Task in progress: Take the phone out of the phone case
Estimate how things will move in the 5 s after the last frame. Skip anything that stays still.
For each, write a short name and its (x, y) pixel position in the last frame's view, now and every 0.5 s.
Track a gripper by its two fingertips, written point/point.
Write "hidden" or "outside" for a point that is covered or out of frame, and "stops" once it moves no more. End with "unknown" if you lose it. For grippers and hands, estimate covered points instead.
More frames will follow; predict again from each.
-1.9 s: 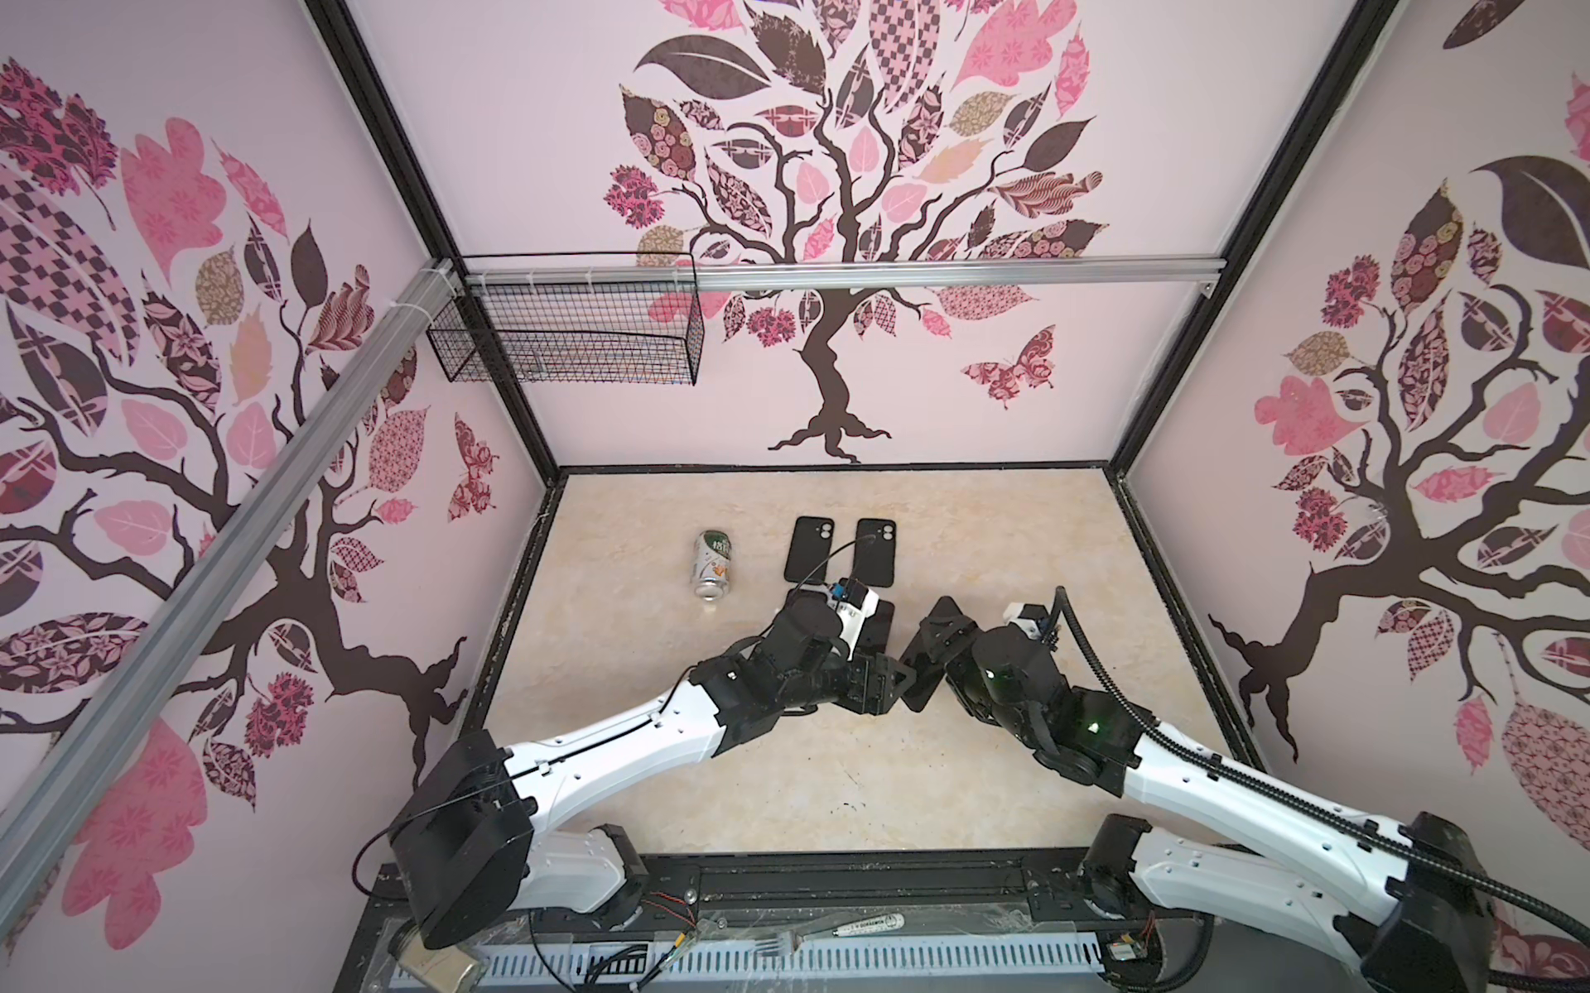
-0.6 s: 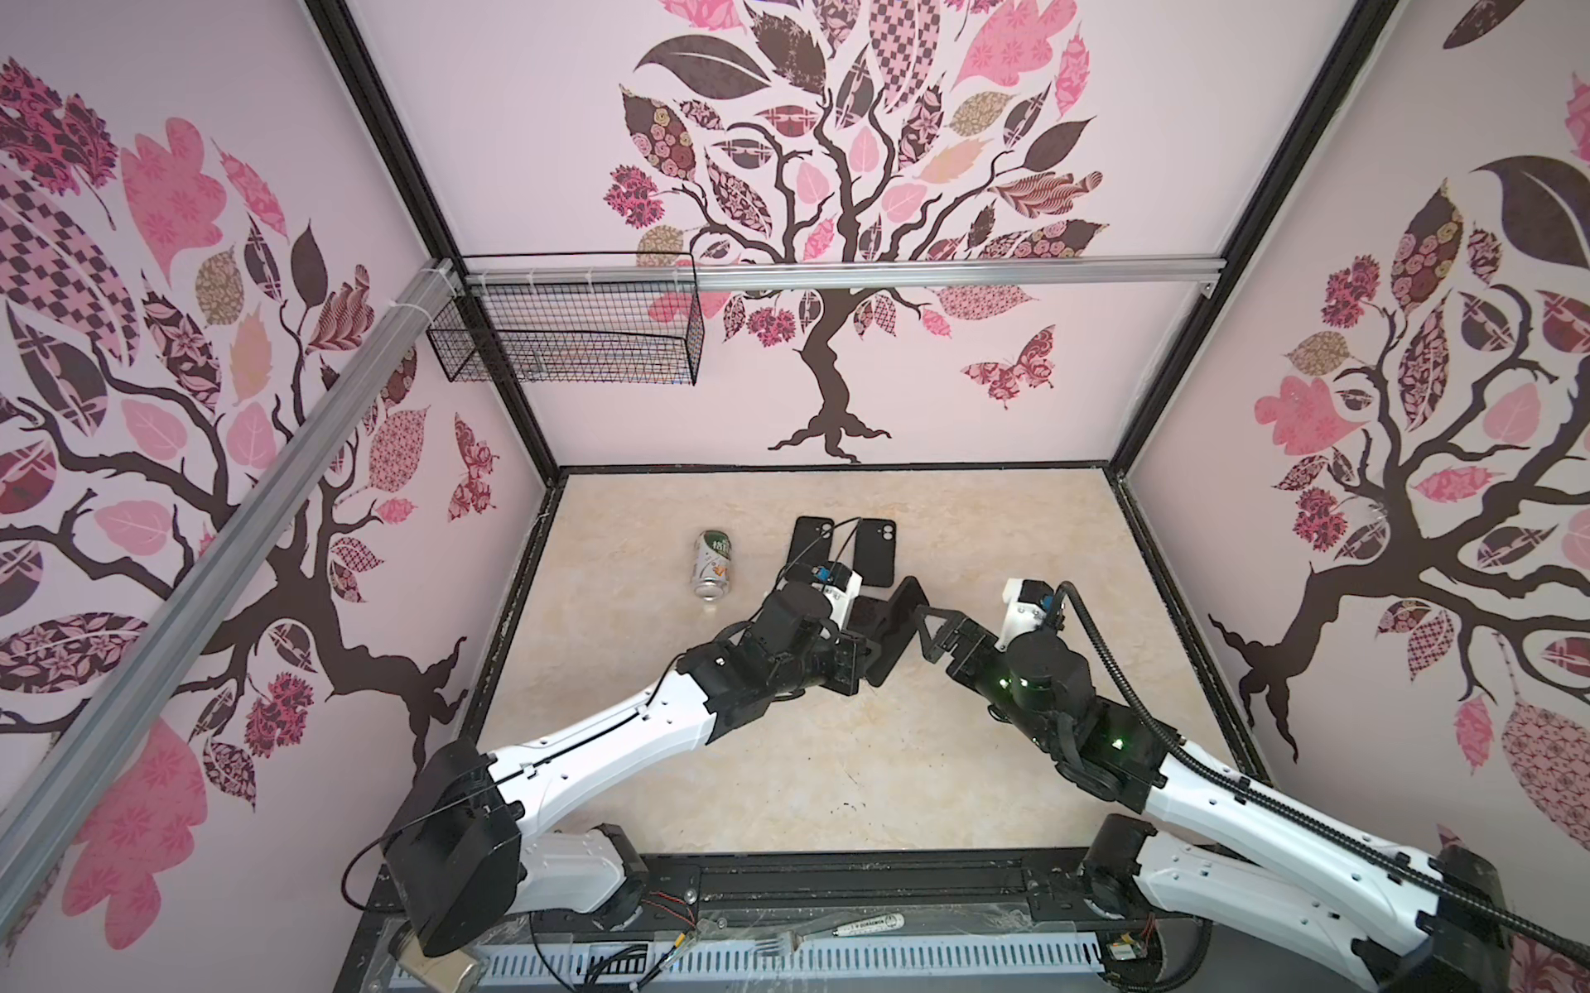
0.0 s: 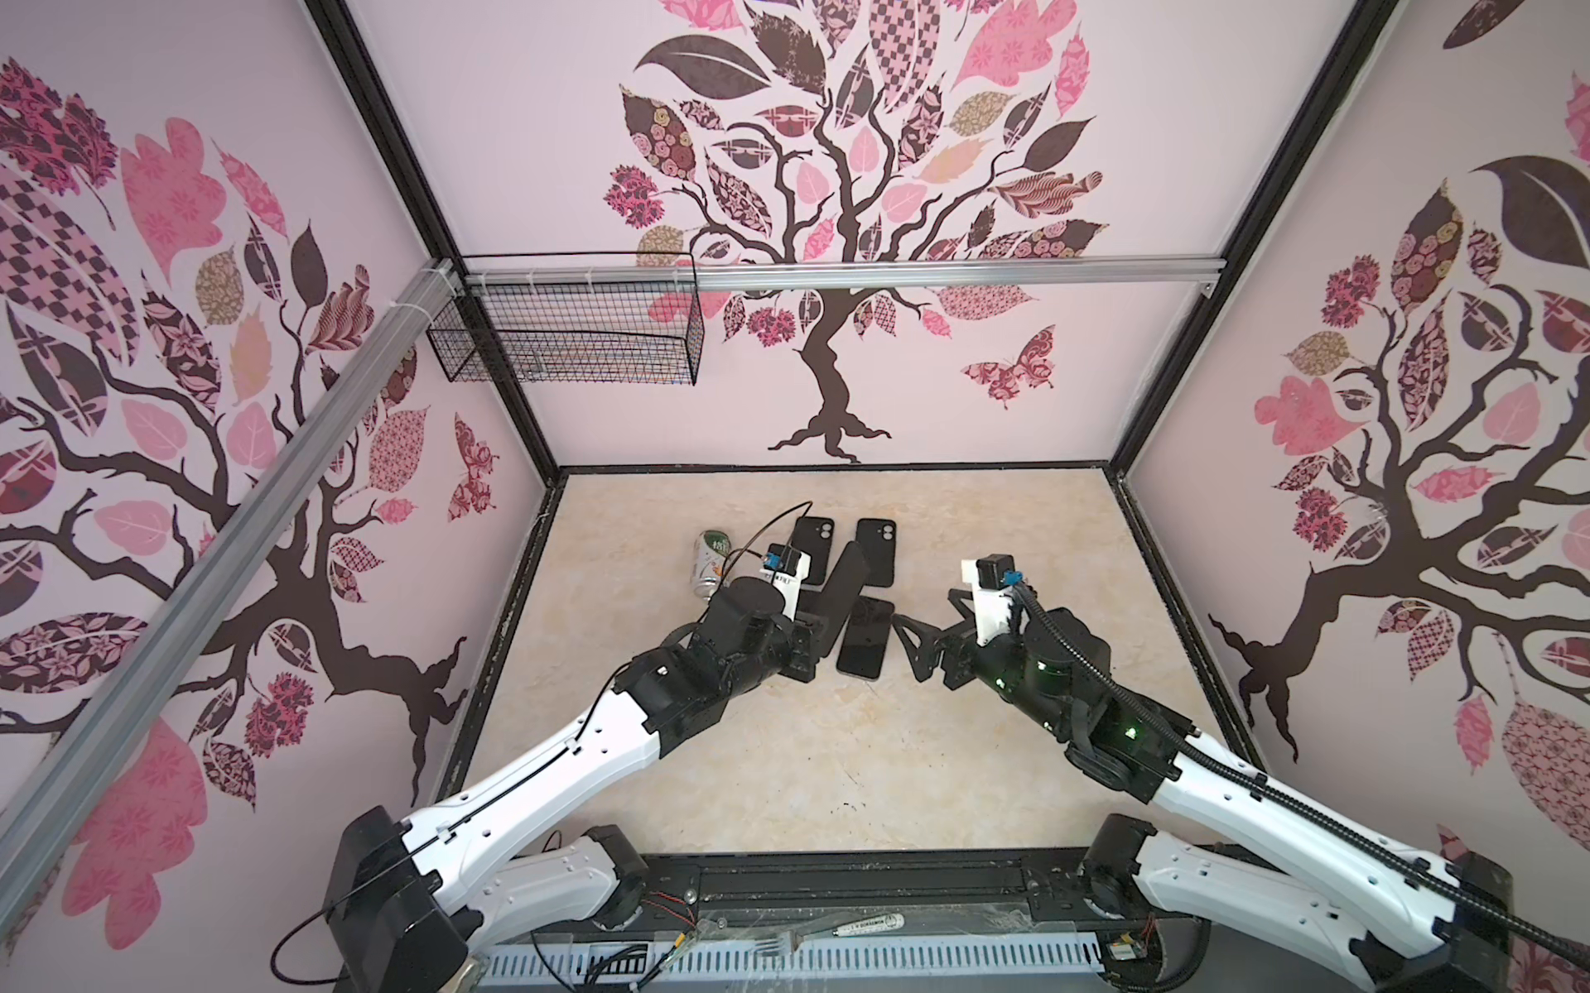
blue-edged phone with black screen: (837, 598) (843, 611) (876, 643) (888, 660) (888, 662) (891, 660) (894, 658) (894, 662) (887, 666) (876, 670) (866, 674)
black phone case: (837, 598) (843, 611) (876, 643) (888, 660) (888, 662) (891, 660) (894, 658) (894, 662) (887, 666) (876, 670) (866, 674)
robot's left gripper: (819, 620)/(824, 621) (817, 636)/(821, 639) (840, 659)/(844, 664) (845, 674)/(847, 680) (844, 677)/(847, 684) (848, 674)/(851, 681) (849, 674)/(851, 680) (848, 673)/(851, 679) (841, 675)/(844, 682) (833, 674)/(835, 681) (827, 676)/(829, 682)
robot's right gripper: (895, 616)/(949, 593) (909, 603)/(933, 576) (910, 600)/(920, 566) (919, 617)/(915, 587) (917, 624)/(914, 601) (917, 626)/(913, 610) (915, 617)/(910, 607) (912, 620)/(908, 611) (907, 626)/(904, 621) (903, 629)/(901, 627) (899, 633)/(897, 632)

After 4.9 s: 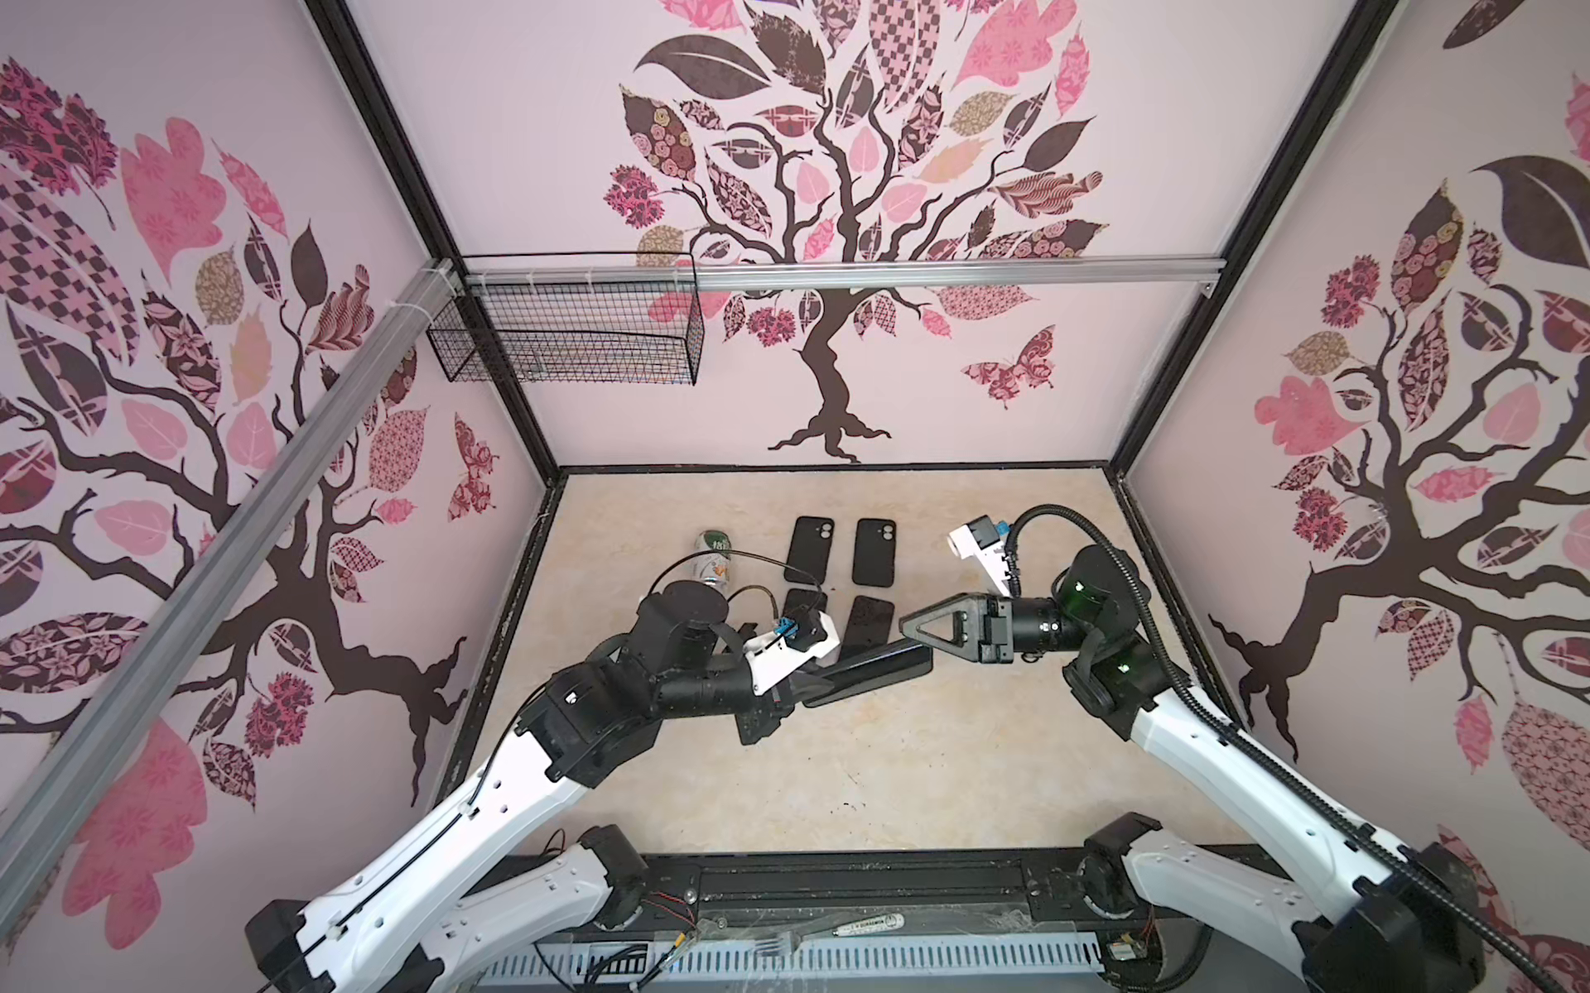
blue-edged phone with black screen: (867, 673) (860, 678) (894, 638) (879, 593) (864, 547) (863, 525) (877, 531) (882, 533) (883, 532) (884, 538) (883, 554)
black phone case: (867, 673) (860, 678) (894, 638) (879, 593) (864, 547) (863, 525) (877, 531) (882, 533) (883, 532) (884, 538) (883, 554)
robot's left gripper: (828, 674)/(830, 680) (828, 680)/(830, 687) (849, 645)/(851, 653) (833, 614)/(837, 620) (821, 562)/(824, 566) (827, 559)/(829, 563) (834, 563)/(836, 567) (839, 564)/(841, 568) (843, 567)/(845, 571) (840, 566)/(849, 584) (811, 564)/(837, 602)
robot's right gripper: (901, 631)/(899, 630) (895, 631)/(894, 630) (885, 630)/(884, 631) (917, 598)/(921, 585) (887, 617)/(881, 590) (865, 608)/(855, 582) (860, 601)/(852, 579) (861, 595)/(853, 574) (858, 589)/(853, 579) (854, 588)/(852, 582) (865, 599)/(867, 591)

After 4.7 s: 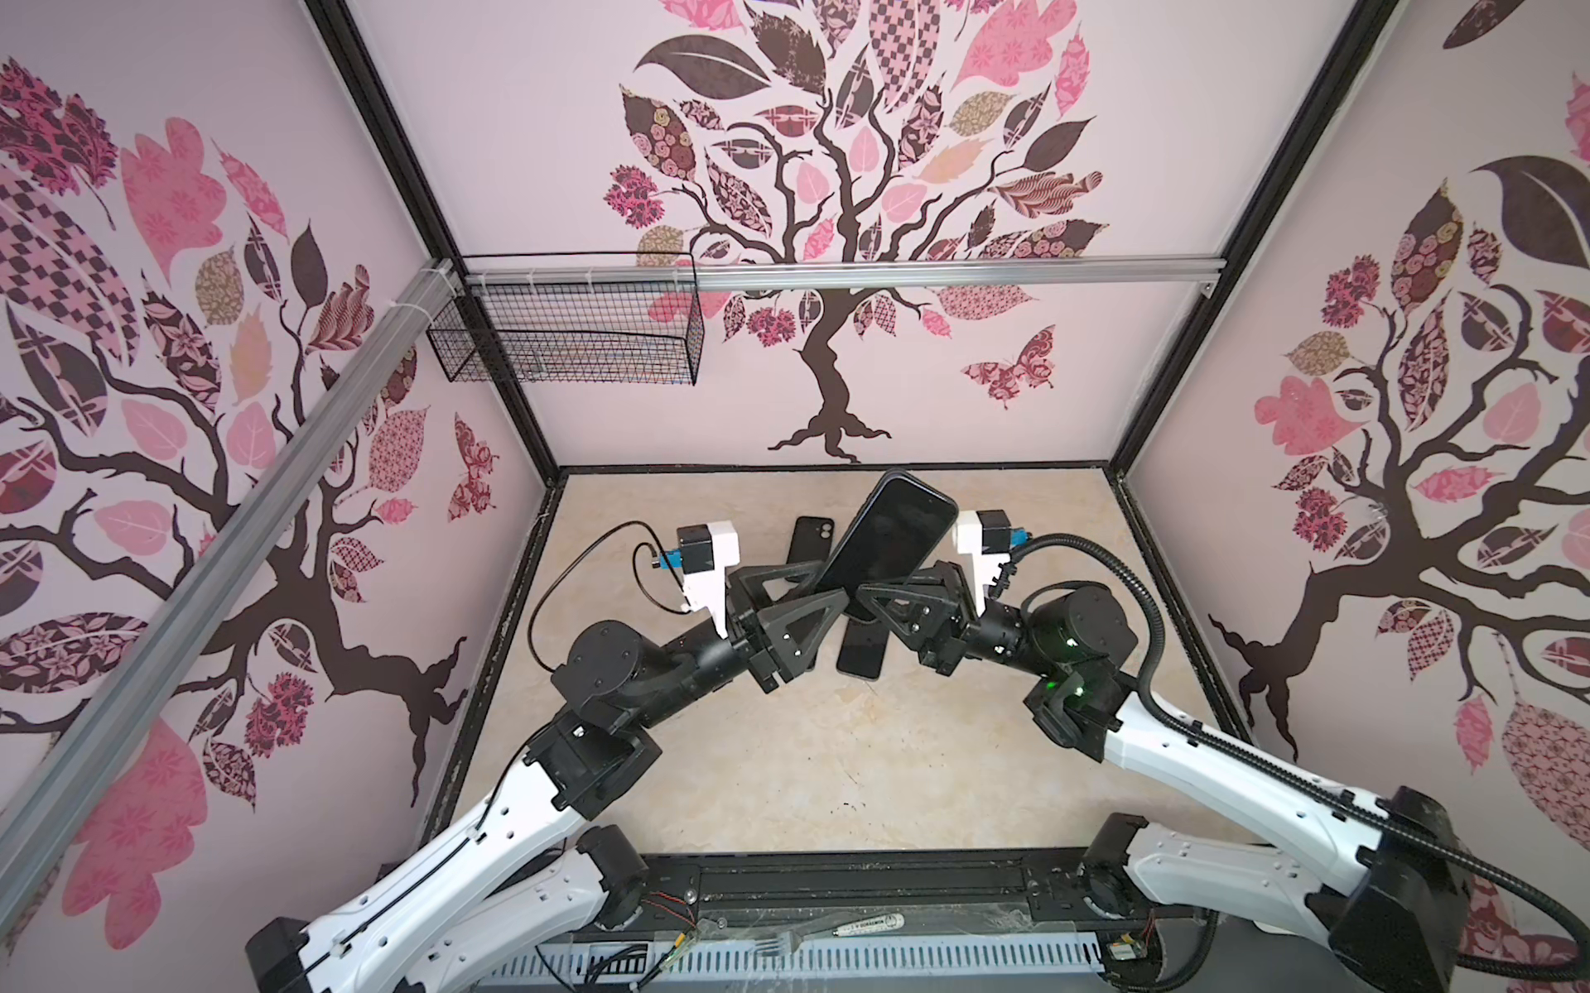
blue-edged phone with black screen: (882, 544) (884, 561) (887, 578) (887, 580) (887, 581) (889, 585) (889, 600) (886, 615) (885, 627) (886, 638) (888, 647)
black phone case: (882, 544) (884, 561) (887, 578) (887, 580) (887, 581) (889, 585) (889, 598) (886, 613) (885, 625) (886, 636) (888, 645)
robot's left gripper: (826, 568)/(846, 597) (818, 565)/(842, 607) (851, 562)/(873, 613) (852, 547)/(877, 594) (857, 551)/(877, 589) (862, 557)/(873, 578) (866, 569)/(877, 598) (879, 585)/(889, 616) (889, 625)/(892, 653) (899, 633)/(901, 664) (897, 646)/(899, 669)
robot's right gripper: (859, 590)/(859, 584) (866, 606)/(868, 597) (879, 609)/(882, 601) (881, 609)/(884, 600) (880, 612)/(883, 603) (879, 616)/(882, 607) (884, 626)/(887, 617) (882, 644)/(883, 635) (889, 666)/(890, 656) stops

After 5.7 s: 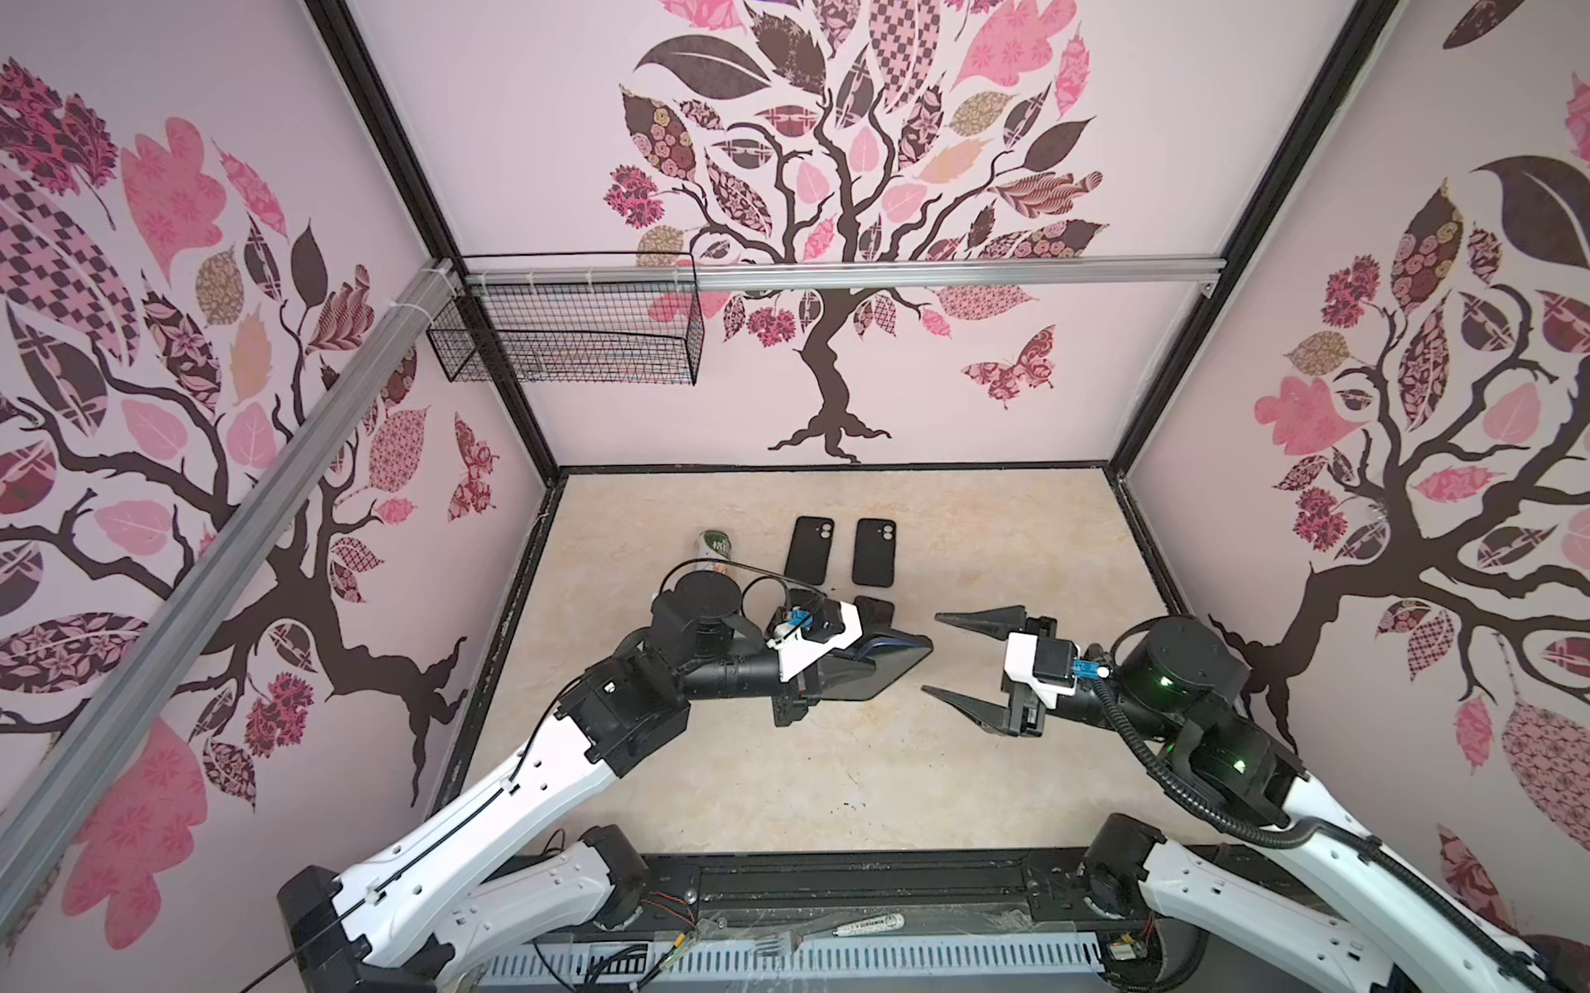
blue-edged phone with black screen: (872, 663) (845, 660) (841, 667) (840, 670) (854, 677) (861, 676) (866, 673) (874, 680) (832, 636) (802, 623) (804, 636)
black phone case: (872, 660) (845, 655) (841, 662) (840, 665) (854, 671) (861, 667) (865, 653) (872, 633) (909, 640) (961, 623) (980, 611)
robot's left gripper: (872, 662)/(873, 666) (848, 655)/(849, 660) (863, 666)/(863, 671) (861, 669)/(861, 674) (861, 679)/(861, 683) (860, 679)/(861, 684) (862, 670)/(863, 675) (868, 678)/(868, 684) (828, 618)/(831, 621) (801, 603)/(804, 604) (804, 619)/(807, 620)
robot's right gripper: (920, 686)/(933, 619) (895, 649)/(910, 599) (878, 658)/(889, 617) (878, 654)/(892, 617) (884, 659)/(894, 619) (886, 659)/(888, 645) (891, 640)/(892, 635) (921, 608)/(923, 606) (958, 617)/(960, 617) (1008, 613)/(1009, 614) (1015, 588)/(1019, 587)

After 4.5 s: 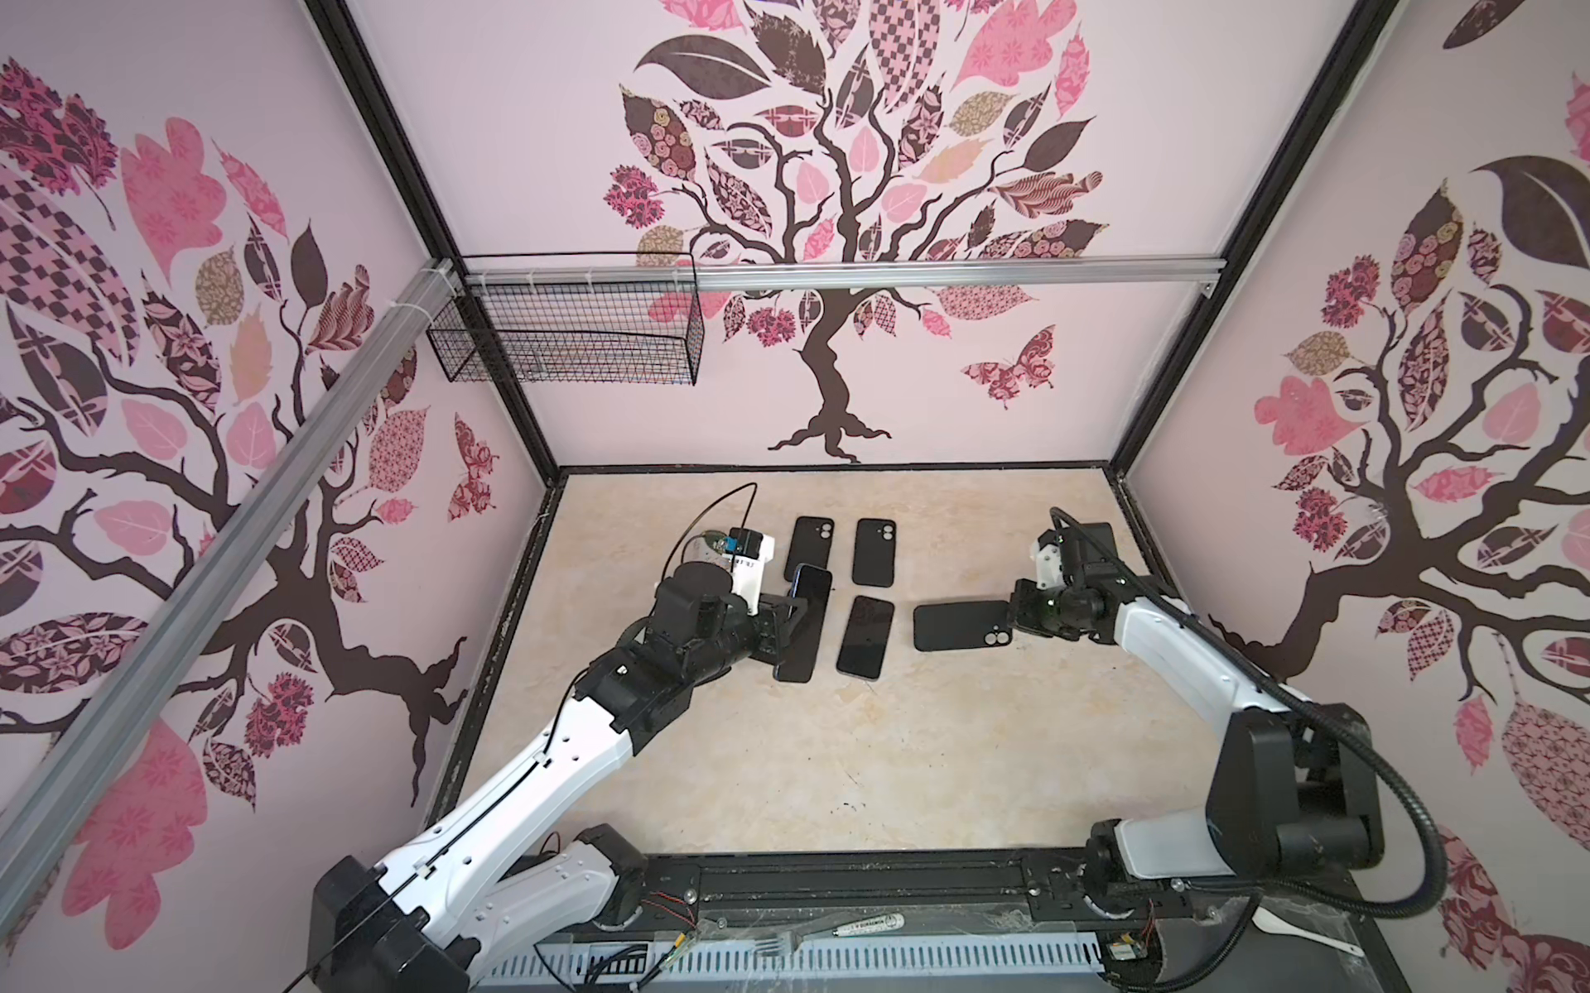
blue-edged phone with black screen: (802, 623) (804, 636) (813, 636) (852, 642) (874, 629) (877, 626) (877, 625) (868, 619) (843, 600) (846, 582) (864, 551)
black phone case: (961, 623) (980, 611) (979, 616) (979, 616) (979, 616) (979, 616) (978, 615) (976, 616) (985, 618) (980, 568) (957, 542)
robot's left gripper: (801, 603)/(804, 604) (804, 619)/(807, 620) (809, 615)/(811, 615) (844, 618)/(847, 620) (881, 608)/(884, 609) (881, 608)/(884, 609) (881, 608)/(884, 609) (872, 599)/(875, 600) (836, 575)/(839, 576) (837, 571)/(840, 571) (857, 531)/(859, 531)
robot's right gripper: (1008, 613)/(1009, 614) (1015, 588)/(1019, 587) (976, 580)/(1012, 565) (990, 578)/(1030, 591) (992, 620)/(1018, 637) (983, 621)/(1006, 636) (986, 620)/(1003, 631) (991, 624)/(999, 629) (1022, 626)/(1023, 626) (1010, 565)/(1011, 565) (973, 532)/(975, 532)

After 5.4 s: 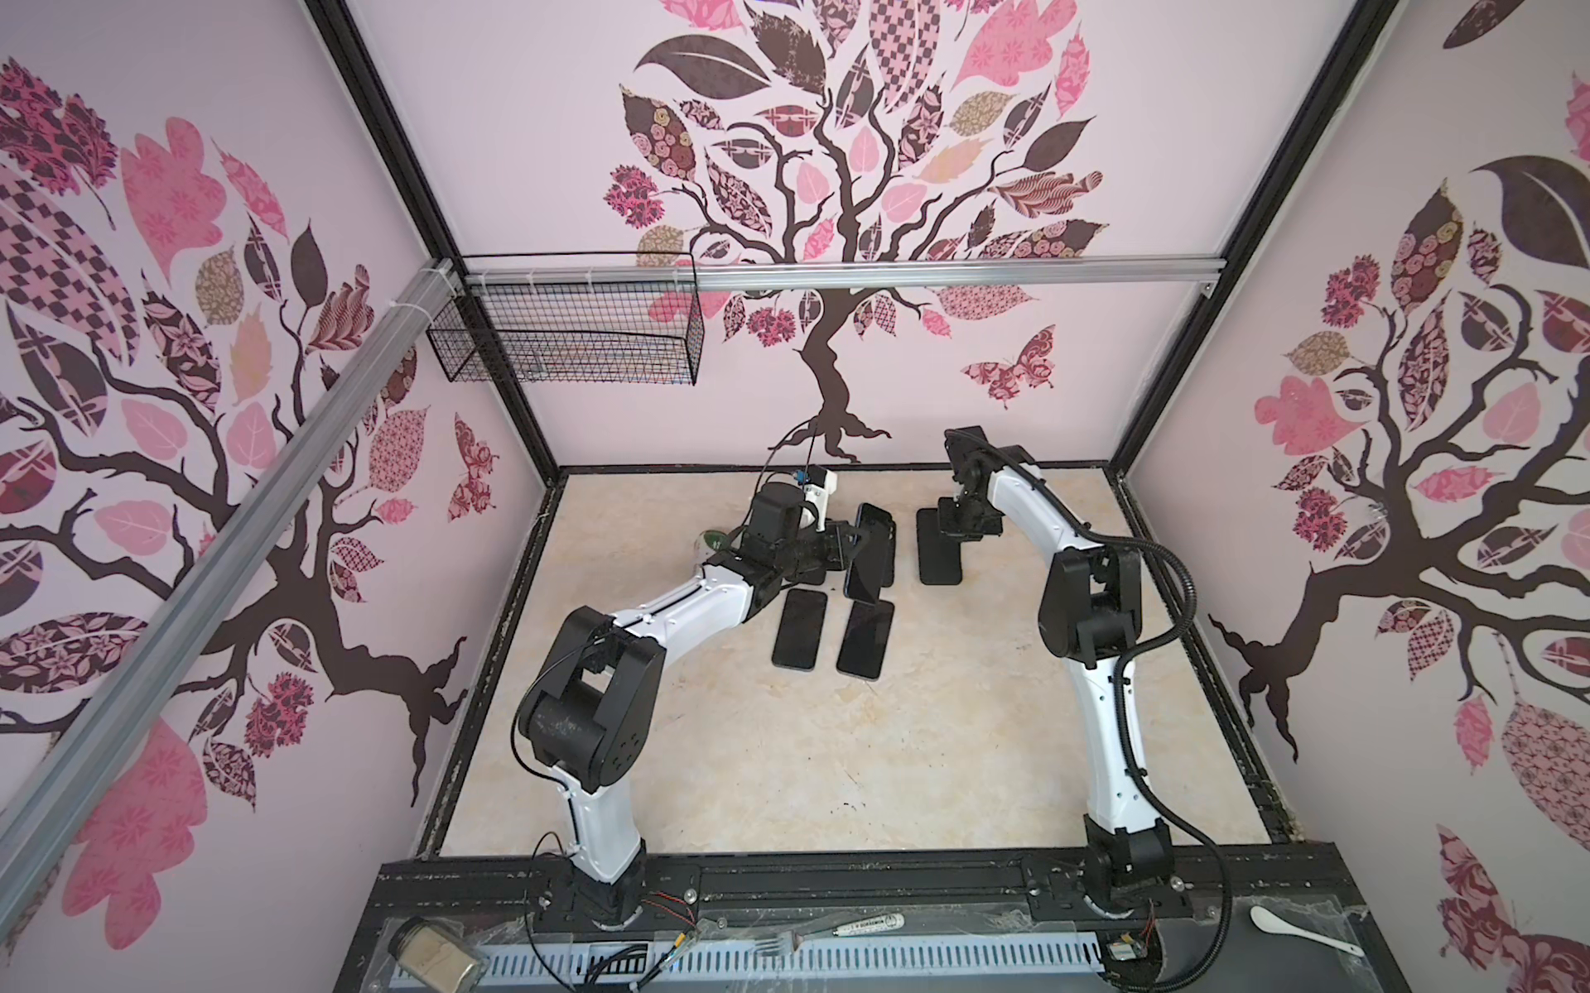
blue-edged phone with black screen: (870, 551) (870, 551) (861, 562) (837, 611) (834, 623) (824, 623) (814, 623) stops
robot's left gripper: (861, 532)/(864, 532) (862, 533)/(864, 533) (857, 539)/(859, 539) (828, 591)/(830, 591) (820, 603)/(822, 603) (813, 605)/(816, 605) stops
robot's right gripper: (959, 537)/(960, 537) (954, 546)/(960, 546) (954, 543)/(981, 547) (938, 570)/(969, 582) (898, 605)/(919, 603) (823, 647)/(870, 632) (800, 653)/(847, 639) stops

